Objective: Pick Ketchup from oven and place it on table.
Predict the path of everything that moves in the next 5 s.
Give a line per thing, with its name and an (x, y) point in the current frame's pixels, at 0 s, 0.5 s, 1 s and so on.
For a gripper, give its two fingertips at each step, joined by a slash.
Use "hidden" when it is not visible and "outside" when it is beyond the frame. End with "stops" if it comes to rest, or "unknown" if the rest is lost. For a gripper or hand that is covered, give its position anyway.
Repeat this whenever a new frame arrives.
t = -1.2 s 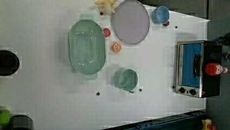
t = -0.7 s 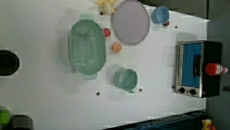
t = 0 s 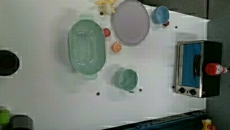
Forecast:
red ketchup bottle: (215, 69) (215, 69) (217, 69) (218, 69) (220, 69) (222, 62) (204, 61) (173, 67) (159, 68) (154, 66) (153, 65)
black robot gripper: (227, 69)/(229, 88) outside outside outside (220, 64)/(221, 76) (223, 54)/(224, 70) (204, 54)/(206, 70) (170, 62)/(172, 73) (156, 62)/(159, 74) (153, 59)/(157, 72) (170, 52)/(175, 69)

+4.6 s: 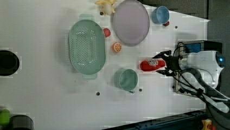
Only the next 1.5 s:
black robot gripper: (152, 58)/(156, 71) (178, 50)/(183, 68) (220, 46)/(222, 68) (217, 49)/(221, 70)

